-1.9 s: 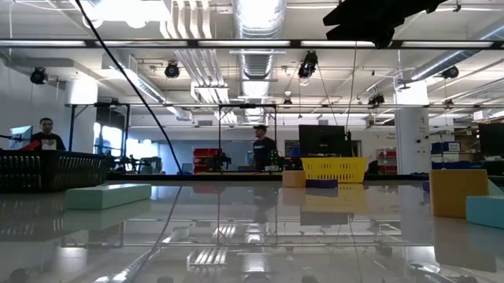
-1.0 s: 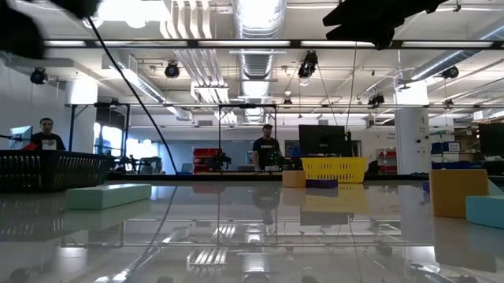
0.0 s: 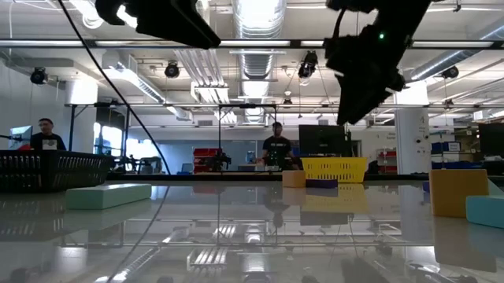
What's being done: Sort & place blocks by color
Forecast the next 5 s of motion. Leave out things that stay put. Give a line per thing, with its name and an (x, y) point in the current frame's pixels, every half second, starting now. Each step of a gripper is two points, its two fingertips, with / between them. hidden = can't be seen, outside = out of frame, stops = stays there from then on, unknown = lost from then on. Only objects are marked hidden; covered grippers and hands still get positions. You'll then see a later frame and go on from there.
dark blue flat block: (321, 183) (321, 183) (322, 179) (324, 175) (325, 170) hidden hidden hidden hidden hidden hidden
robot's left gripper: (215, 44)/(207, 46) (204, 44)/(200, 45) (200, 46)/(197, 49) stops
robot's right gripper: (340, 125)/(351, 125) (340, 157)/(351, 154) (314, 174)/(325, 173) (309, 188)/(319, 185) (323, 173)/(327, 171) (326, 131)/(327, 130) (332, 154)/(333, 153) (332, 160)/(334, 159) (331, 159)/(335, 159) (317, 131)/(320, 132) (301, 120)/(306, 122)

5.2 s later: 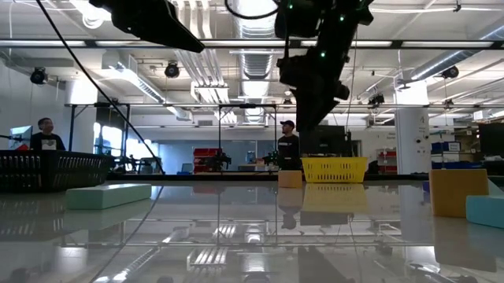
small orange block: (290, 179) (290, 179) (289, 179) (290, 159) (281, 78) (282, 44) (285, 32) (286, 31) (286, 31) (280, 42) (228, 95)
robot's left gripper: (200, 48)/(199, 49) (199, 50)/(198, 51) (199, 50)/(198, 51) (202, 48)/(202, 47) (236, 30)/(240, 34) (261, 15)/(271, 20) (267, 20)/(279, 24) (271, 19)/(282, 27) (274, 21)/(281, 26) (269, 34)/(276, 38) (222, 87)/(227, 86)
robot's right gripper: (300, 132)/(308, 132) (289, 173)/(306, 168) (283, 185)/(297, 181) (289, 167)/(294, 165) (269, 77)/(273, 86) (283, 26)/(281, 41) (280, 22)/(278, 38) (280, 18)/(278, 34) (280, 20)/(278, 37) (282, 30)/(281, 61) (302, 32)/(303, 59)

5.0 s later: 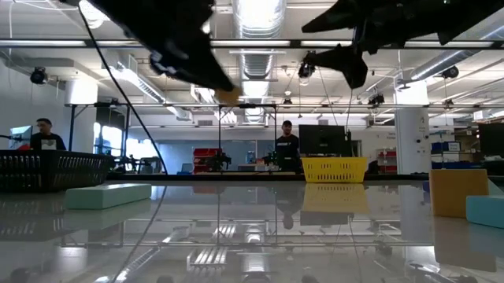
small orange block: (228, 95) (79, 121) (47, 147) (45, 154) (45, 155) hidden hidden hidden hidden hidden hidden
green triangular block: (479, 189) (479, 189) (479, 189) (479, 189) (479, 189) (479, 189) (479, 189) (479, 189) (479, 189) (478, 189) (468, 185)
robot's left gripper: (222, 87)/(227, 86) (60, 109)/(61, 109) (48, 143)/(35, 144) (43, 147)/(29, 148) (43, 147)/(29, 148) (47, 146)/(23, 147) (87, 121)/(78, 121) (170, 95)/(168, 96) (171, 95)/(171, 98) (163, 89)/(160, 90) (161, 78)/(158, 73)
robot's right gripper: (302, 32)/(303, 59) (309, 22)/(309, 46) (309, 23)/(309, 47) (310, 26)/(309, 50) (310, 27)/(310, 51) (310, 27)/(310, 51) (316, 44)/(317, 68) (385, 112)/(396, 132) (476, 159)/(495, 160) (476, 188)/(496, 184) (477, 200)/(487, 196)

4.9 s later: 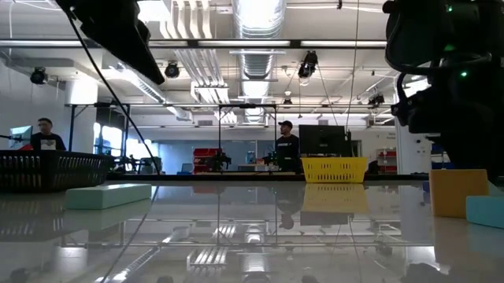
green triangular block: (477, 189) (432, 166) (272, 31) (252, 4) (252, 3) (248, 17) (236, 55) (105, 81) hidden hidden hidden
robot's left gripper: (159, 80)/(155, 76) (175, 65)/(174, 54) (209, 42)/(209, 20) (238, 3)/outside outside outside (242, 41)/(247, 29) (148, 100)/(155, 90) outside outside outside
robot's right gripper: (477, 201)/(491, 196) (443, 177)/(447, 177) (272, 40)/(271, 52) outside/(242, 10) outside/(242, 6) outside/(245, 10) outside/(277, 8) (304, 1)/(293, 17) (301, 8)/(292, 23) stops

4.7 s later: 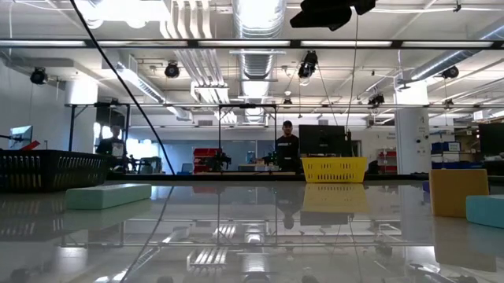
long green block: (108, 196) (108, 196) (108, 196) (108, 196) (108, 196) (108, 196) (108, 196) (108, 196) (108, 196) (108, 196) (108, 183)
robot's left gripper: outside outside outside outside (66, 99)/(90, 82) (129, 130)/(152, 120) (118, 152)/(153, 141) (105, 189)/(145, 186) (105, 190)/(145, 187) (107, 191)/(135, 189) (115, 190)/(133, 189)

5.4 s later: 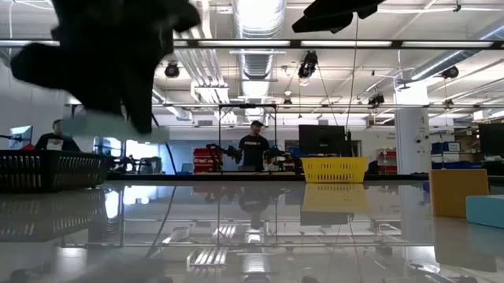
long green block: (113, 129) (57, 35) hidden hidden hidden hidden hidden hidden hidden hidden hidden
robot's left gripper: (124, 135)/(140, 131) (22, 29)/(38, 13) outside outside outside outside outside outside outside outside outside

